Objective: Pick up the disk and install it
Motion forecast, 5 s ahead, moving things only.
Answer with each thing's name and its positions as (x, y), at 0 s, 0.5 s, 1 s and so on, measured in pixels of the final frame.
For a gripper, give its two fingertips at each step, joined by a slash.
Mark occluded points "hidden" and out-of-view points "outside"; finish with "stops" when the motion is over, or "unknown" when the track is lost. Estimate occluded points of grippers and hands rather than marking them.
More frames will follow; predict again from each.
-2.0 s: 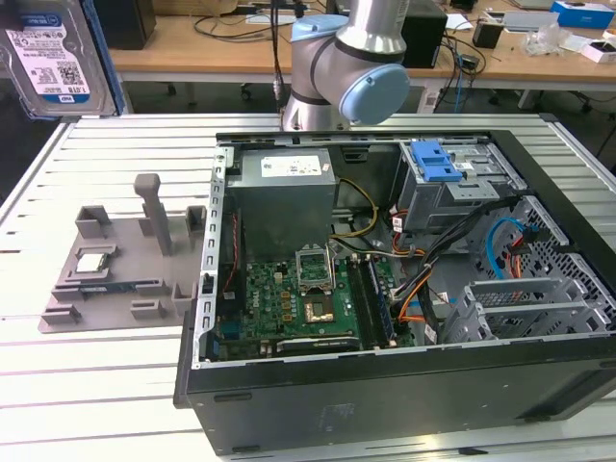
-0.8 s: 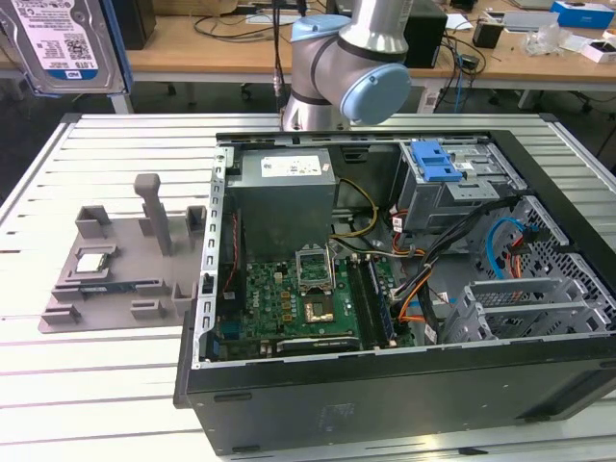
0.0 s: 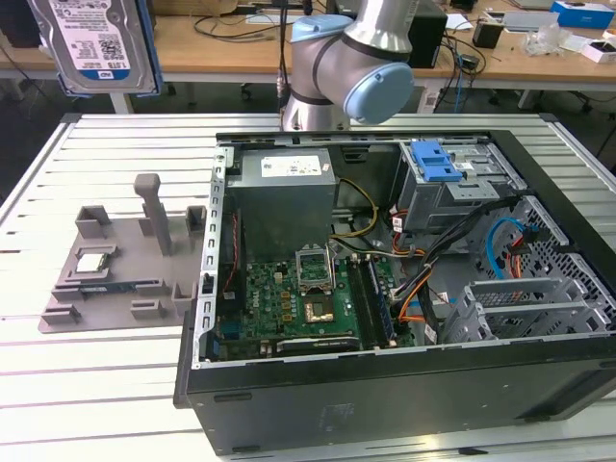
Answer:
hard disk in blue caddy: (95, 24) (120, 24) (138, 24) (158, 24) (181, 24) (199, 24) (217, 24) (235, 24) (251, 24) (269, 24) (289, 24)
black robot gripper: outside outside outside outside outside outside outside (214, 3)/(216, 0) (231, 3)/(232, 0) (250, 3)/(250, 0) (269, 4)/(269, 0)

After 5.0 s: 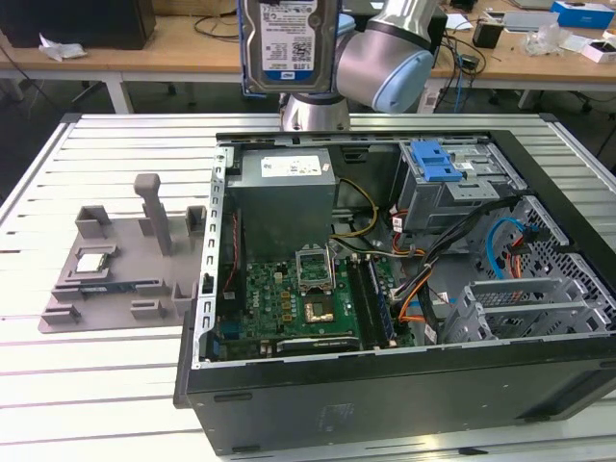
hard disk in blue caddy: (289, 24) (304, 24) (313, 24) (319, 26) (320, 29) (321, 33) (322, 35) (322, 37) (322, 39) stops
black robot gripper: (269, 4)/(269, 0) (286, 4)/(286, 0) (295, 4)/(294, 0) (301, 6)/(300, 0) (301, 9)/(300, 1) (302, 13)/(301, 2) (303, 16)/(302, 4) (303, 18)/(302, 6) (303, 20)/(302, 8) (303, 23)/(302, 11) (303, 26)/(302, 13)

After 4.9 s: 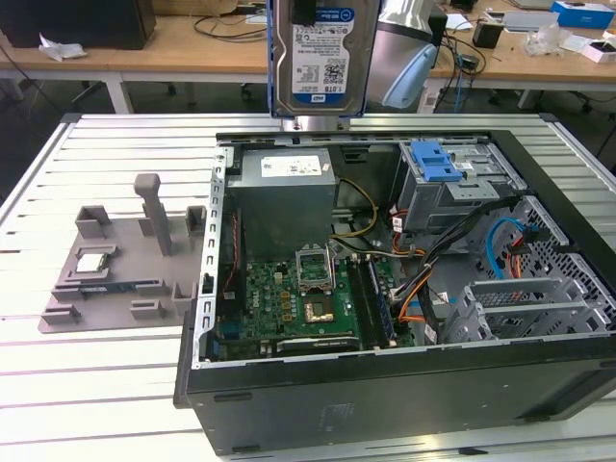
hard disk in blue caddy: (323, 43) (324, 46) (325, 49) (326, 53) (327, 56) (328, 60) (328, 63) (329, 67) (330, 70) (331, 72) (331, 75)
black robot gripper: (303, 25)/(302, 13) (304, 28)/(303, 16) (304, 32)/(303, 19) (304, 36)/(303, 23) (305, 39)/(304, 26) (305, 43)/(304, 30) (306, 47)/(305, 33) (306, 51)/(305, 38) (307, 54)/(306, 41) (307, 57)/(306, 43) (307, 60)/(306, 46)

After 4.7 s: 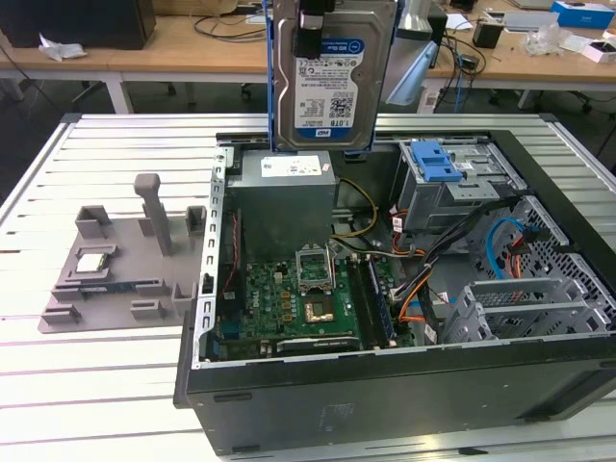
hard disk in blue caddy: (331, 73) (332, 76) (332, 79) (333, 83) (334, 87) (335, 91) (336, 96) (338, 99) (339, 105) (341, 112) (342, 116)
black robot gripper: (307, 58)/(306, 44) (308, 61)/(307, 47) (308, 64)/(307, 50) (309, 69)/(308, 54) (310, 74)/(309, 59) (310, 79)/(309, 64) (311, 84)/(310, 68) (312, 89)/(311, 72) (313, 95)/(311, 78) (314, 101)/(312, 85) (314, 107)/(313, 89)

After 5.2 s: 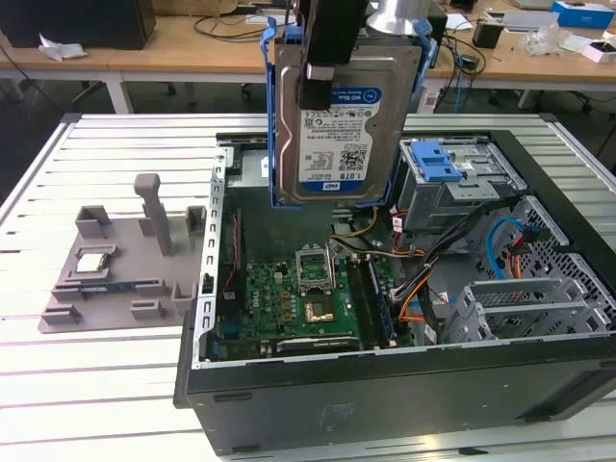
hard disk in blue caddy: (343, 118) (344, 124) (345, 129) (346, 133) (347, 137) (349, 143) (351, 153) (355, 172) (372, 186) (408, 187) (439, 187)
black robot gripper: (315, 109)/(313, 91) (315, 115)/(313, 97) (316, 120)/(314, 103) (317, 125)/(315, 107) (317, 130)/(315, 112) (318, 137)/(316, 118) (320, 149)/(318, 129) (324, 170)/(321, 149) (340, 186)/(336, 164) (378, 187)/(372, 165) (414, 187)/(406, 165)

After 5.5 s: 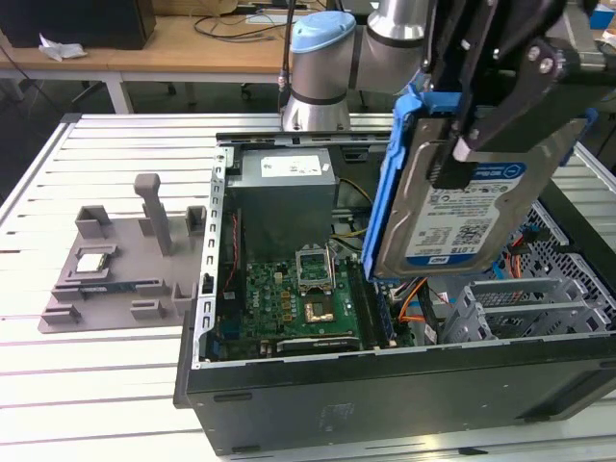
hard disk in blue caddy: (469, 187) (494, 186) (519, 186) (536, 186) (551, 186) (567, 186) (582, 187) (589, 190) (591, 197) (593, 203) (596, 209)
black robot gripper: (449, 187)/(438, 165) (478, 187)/(465, 165) (507, 187)/(493, 165) (527, 187)/(512, 165) (545, 188)/(528, 165) (562, 188)/(545, 166) (580, 188)/(561, 166) (588, 192)/(569, 170) (591, 198)/(572, 176) (593, 204)/(574, 182) (595, 210)/(576, 188)

